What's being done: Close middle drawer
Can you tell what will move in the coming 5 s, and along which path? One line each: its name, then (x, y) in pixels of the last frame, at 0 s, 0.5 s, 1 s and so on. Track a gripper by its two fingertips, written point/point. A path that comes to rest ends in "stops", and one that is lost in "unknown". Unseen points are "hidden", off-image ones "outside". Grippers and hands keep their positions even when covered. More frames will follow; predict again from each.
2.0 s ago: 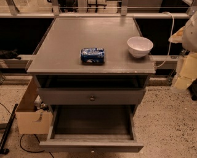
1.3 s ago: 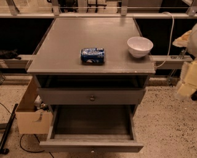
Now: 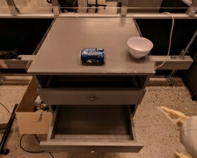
robot gripper: (158, 108)/(172, 157) (143, 108)/(153, 156) (137, 112)/(139, 152) (132, 123)/(133, 136) (132, 131)/(132, 135) (133, 137)/(134, 141) (134, 139)/(135, 143) (127, 145)/(128, 149) (122, 154)/(123, 157) (117, 157)/(118, 157) (112, 157)/(113, 157)

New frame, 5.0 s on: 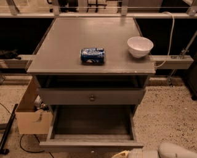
gray wooden drawer: (92, 127) (92, 127) (92, 127) (92, 127) (92, 127) (92, 127) (92, 126) (92, 126) (93, 122) (93, 115) (93, 110)
robot gripper: (112, 157)/(113, 157) (114, 157)/(115, 157) (111, 157)/(112, 157) (109, 157)/(110, 157) (110, 153)/(111, 155) (110, 150)/(111, 153) (110, 150)/(111, 152) (111, 147)/(108, 156) (114, 139)/(111, 157) (115, 131)/(108, 157) (113, 123)/(105, 145)

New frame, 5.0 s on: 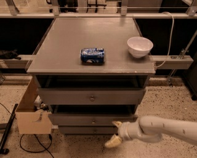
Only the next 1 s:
robot gripper: (113, 123)/(105, 145) (107, 117)/(103, 128) (106, 115)/(103, 128)

